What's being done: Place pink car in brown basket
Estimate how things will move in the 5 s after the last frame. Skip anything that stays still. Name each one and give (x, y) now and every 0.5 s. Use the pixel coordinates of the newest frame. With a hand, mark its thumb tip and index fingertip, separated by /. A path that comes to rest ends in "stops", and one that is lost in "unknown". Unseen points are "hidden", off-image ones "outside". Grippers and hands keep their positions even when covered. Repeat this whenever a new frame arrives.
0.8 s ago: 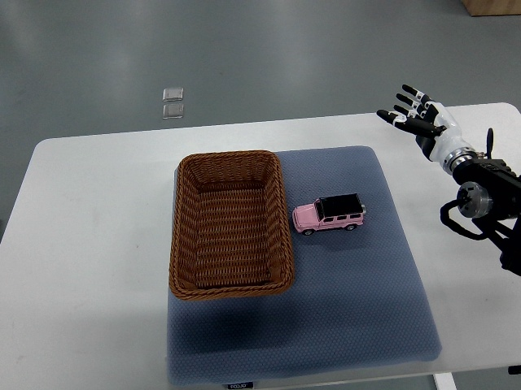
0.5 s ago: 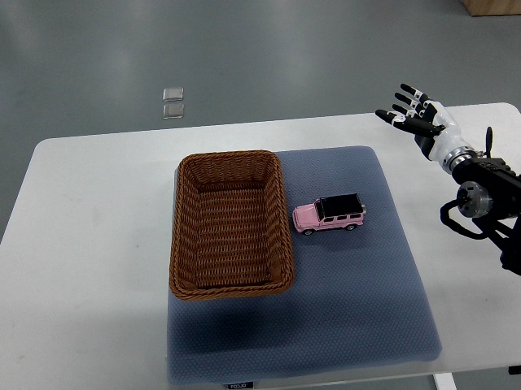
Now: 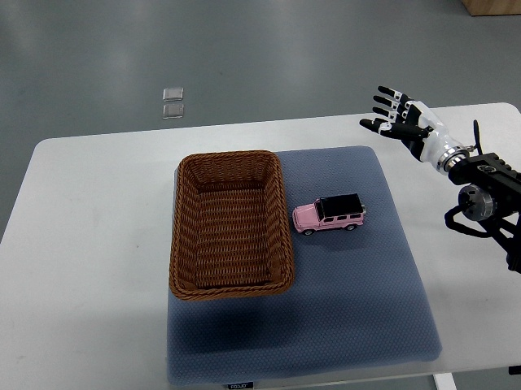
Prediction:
pink toy car: (329, 214) (329, 214) (329, 214) (329, 214) (329, 214) (325, 198) (324, 160) (298, 165) (265, 182) (232, 198) (230, 199)
white and black robot hand: (361, 123)/(379, 89) (338, 148)/(336, 96) (354, 188)/(319, 142) (357, 214)/(312, 173) (350, 232)/(312, 193) (343, 210)/(320, 178) (342, 173)/(323, 141) (319, 174)/(294, 137) (291, 185)/(258, 143) (264, 195)/(221, 148) (306, 129)/(311, 80)

